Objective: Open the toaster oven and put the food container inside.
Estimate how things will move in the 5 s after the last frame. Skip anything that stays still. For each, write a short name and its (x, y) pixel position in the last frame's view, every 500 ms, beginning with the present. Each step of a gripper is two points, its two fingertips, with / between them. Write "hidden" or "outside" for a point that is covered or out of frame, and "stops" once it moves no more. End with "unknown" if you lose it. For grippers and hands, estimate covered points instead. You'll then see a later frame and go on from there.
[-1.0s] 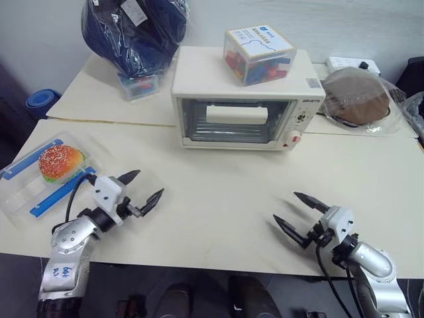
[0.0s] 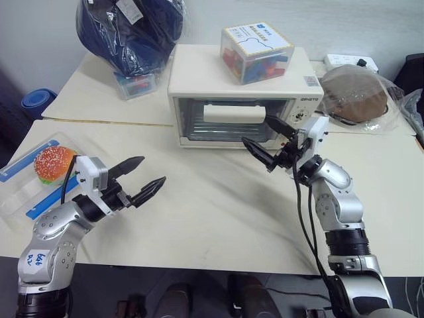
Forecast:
glass oven door with white handle: (232, 122) (231, 134) (231, 148) (233, 164) (230, 173) stops
clear food container with blue clips: (46, 177) (46, 177) (46, 177) (46, 177) (46, 177) (46, 177) (42, 178) (36, 174) (137, 156) (171, 157) (205, 159)
toy hamburger: (59, 164) (59, 164) (59, 164) (59, 164) (59, 164) (59, 164) (56, 165) (48, 158) (120, 158) (157, 158) (194, 158)
left gripper: (144, 157)/(166, 177) (161, 147)/(174, 160) (180, 134)/(181, 137) (146, 156)/(160, 163) (95, 174)/(124, 185) (44, 184)/(58, 191) (14, 195)/(15, 199) (15, 197)/(16, 199) (103, 160)/(104, 164) (124, 153)/(126, 156) (145, 146)/(147, 149)
right gripper: (264, 117)/(242, 138) (262, 139)/(239, 164) (261, 158)/(240, 187) (269, 160)/(253, 191) (276, 156)/(259, 189) (259, 158)/(245, 194) (245, 159)/(234, 197) (250, 157)/(237, 193) (290, 170)/(271, 199) (283, 184)/(269, 209) (276, 198)/(267, 219)

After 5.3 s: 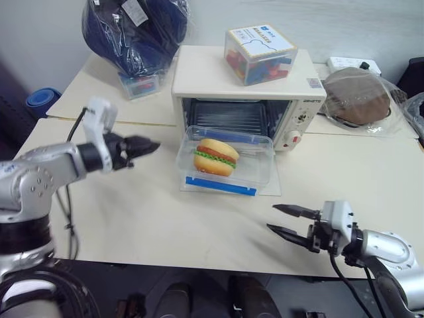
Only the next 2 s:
clear food container with blue clips: (225, 160) (228, 142) (229, 120) (229, 114) (229, 115)
toy hamburger: (216, 158) (220, 138) (224, 114) (221, 107) (219, 107)
left gripper: (158, 142)/(160, 144) (175, 150)/(178, 153) (197, 129)/(199, 132) (176, 148)/(181, 161) (146, 168)/(154, 197)
right gripper: (272, 206)/(266, 225) (258, 179)/(255, 187) (248, 140)/(246, 144) (268, 146)/(267, 148) (290, 177)/(290, 179)

